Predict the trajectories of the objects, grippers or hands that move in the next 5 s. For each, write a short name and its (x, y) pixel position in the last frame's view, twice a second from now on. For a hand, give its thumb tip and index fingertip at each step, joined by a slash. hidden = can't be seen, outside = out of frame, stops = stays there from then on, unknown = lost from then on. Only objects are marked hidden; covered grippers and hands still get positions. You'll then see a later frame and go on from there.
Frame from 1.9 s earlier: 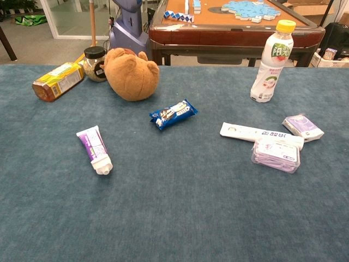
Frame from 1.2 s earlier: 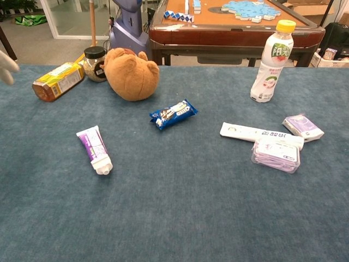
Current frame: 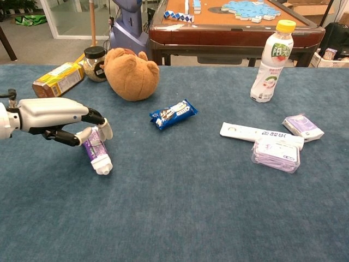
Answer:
purple toothpaste tube with white flip cap: (97, 150) (85, 153) (53, 162) (53, 162) (53, 162) (53, 162) (55, 161) (58, 157) (80, 131) (100, 106) (113, 93)
left robot hand: (91, 129)/(104, 140) (75, 134)/(88, 145) (37, 134)/(51, 147) (37, 156)/(54, 140) (43, 167)/(58, 145) (45, 170)/(57, 149) (49, 169)/(55, 154) (53, 162)/(55, 151) (75, 135)/(77, 124) (93, 111)/(96, 99) (106, 98)/(107, 86)

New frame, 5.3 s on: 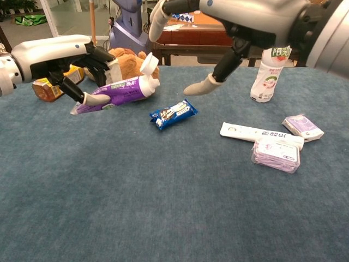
purple toothpaste tube with white flip cap: (117, 93) (116, 99) (110, 96) (107, 91) (109, 84) (110, 77) (111, 71) (114, 67) (115, 67) (115, 66) (113, 62)
left robot hand: (110, 99)/(111, 87) (109, 104)/(110, 92) (105, 98)/(105, 87) (102, 91)/(102, 82) (101, 84)/(103, 75) (101, 79)/(104, 68) (102, 73)/(104, 61) (104, 69)/(105, 57) (105, 70)/(105, 58) (106, 69)/(106, 56) (106, 64)/(106, 52)
right robot hand: (184, 92)/(153, 40) (177, 111)/(149, 65) (183, 117)/(158, 74) (185, 123)/(161, 80) (180, 124)/(159, 83) (162, 96)/(155, 43) (139, 60)/(147, 8) (116, 39)/(135, 8) (100, 31)/(124, 9) (91, 27)/(117, 9) (87, 13)/(115, 3)

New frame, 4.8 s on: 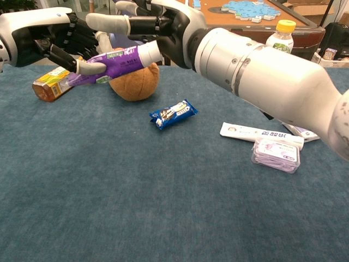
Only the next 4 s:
purple toothpaste tube with white flip cap: (115, 64) (112, 60) (111, 60) (109, 59) (102, 77) (98, 112) (97, 137) (99, 147) (102, 146)
left robot hand: (106, 67)/(106, 55) (106, 60)/(106, 49) (107, 61)/(105, 49) (106, 61)/(103, 49) (99, 78)/(98, 67) (97, 112)/(98, 103) (89, 122)/(98, 114) (45, 97)/(65, 89) (0, 77)/(16, 70)
right robot hand: (87, 20)/(116, 5) (88, 2)/(115, 0) (90, 0)/(115, 0) (94, 0)/(118, 0) (124, 0)/(147, 0) (186, 0)/(206, 0) (239, 16)/(250, 0) (267, 34)/(264, 0) outside

